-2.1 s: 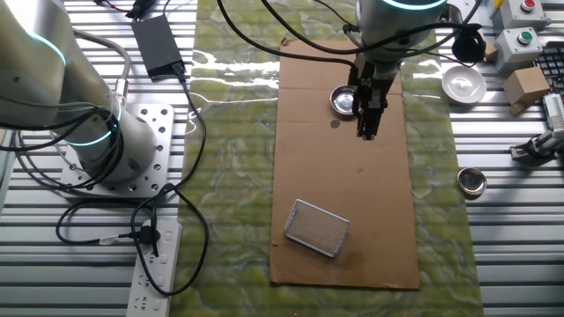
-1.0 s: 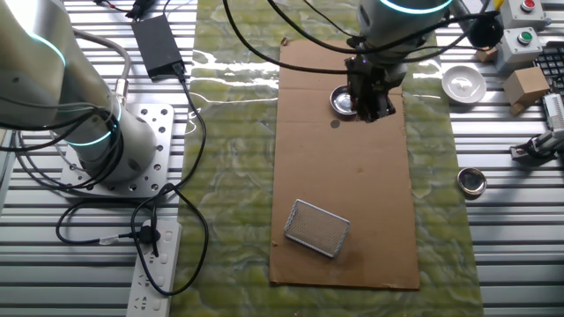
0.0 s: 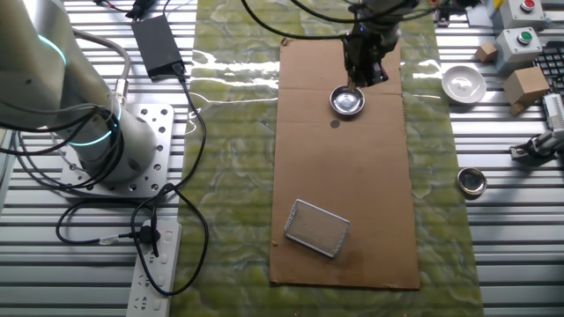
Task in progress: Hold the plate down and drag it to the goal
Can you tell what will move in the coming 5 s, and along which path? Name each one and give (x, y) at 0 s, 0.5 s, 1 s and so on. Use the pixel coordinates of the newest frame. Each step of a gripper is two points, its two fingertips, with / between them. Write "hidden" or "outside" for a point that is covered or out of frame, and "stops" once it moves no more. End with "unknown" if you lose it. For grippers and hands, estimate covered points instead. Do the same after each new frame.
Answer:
gripper: (352, 87)/(352, 87) (350, 96)/(350, 96) (348, 101)/(348, 101) (348, 102)/(348, 102) (350, 96)/(350, 96) (351, 94)/(351, 94) (351, 94)/(351, 94) (351, 94)/(351, 94) (353, 99)/(353, 99) (353, 104)/(353, 104) (350, 108)/(350, 108)

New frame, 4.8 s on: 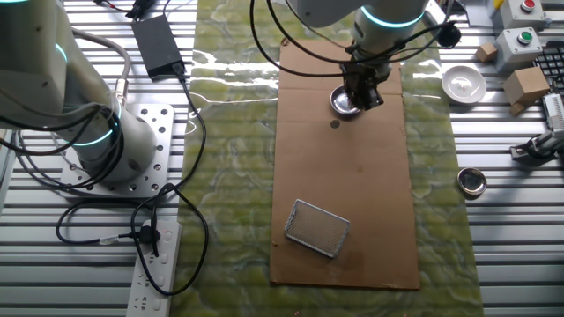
small round metal plate: (347, 100) (347, 100) (347, 100) (347, 101) (346, 103) (345, 105) (344, 108) (343, 114) (342, 119) (342, 122) (341, 126)
gripper: (351, 107)/(351, 107) (348, 109)/(348, 109) (348, 110)/(348, 110) (347, 111)/(347, 111) (344, 112)/(344, 112) (343, 114)/(343, 114) (343, 118)/(343, 118) (344, 124)/(344, 124) (344, 128)/(344, 128) (343, 133)/(343, 133) (343, 137)/(343, 137)

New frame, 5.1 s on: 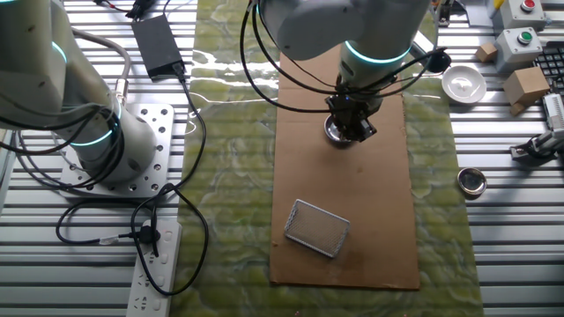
small round metal plate: (341, 127) (341, 131) (341, 134) (340, 141) (339, 147) (338, 152) (337, 157) (335, 164) (333, 171) (332, 176) (330, 180)
gripper: (343, 137)/(343, 137) (343, 141)/(343, 141) (342, 145)/(342, 145) (341, 151)/(341, 151) (339, 157)/(339, 157) (337, 164)/(337, 164) (336, 168)/(336, 168) (333, 174)/(333, 174) (330, 180)/(330, 180) (327, 186)/(327, 186) (326, 189)/(326, 189)

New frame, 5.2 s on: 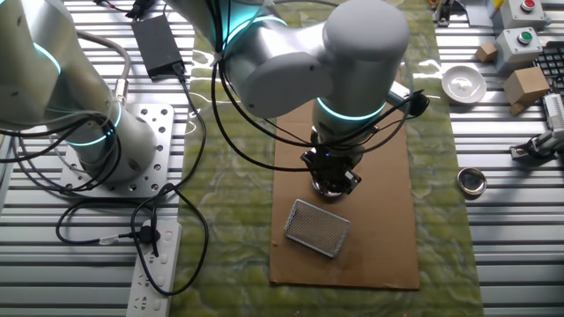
small round metal plate: (330, 181) (328, 186) (327, 190) (326, 194) stops
gripper: (325, 191)/(325, 191) (325, 197)/(325, 197) (323, 201)/(323, 201) (323, 205)/(323, 205) stops

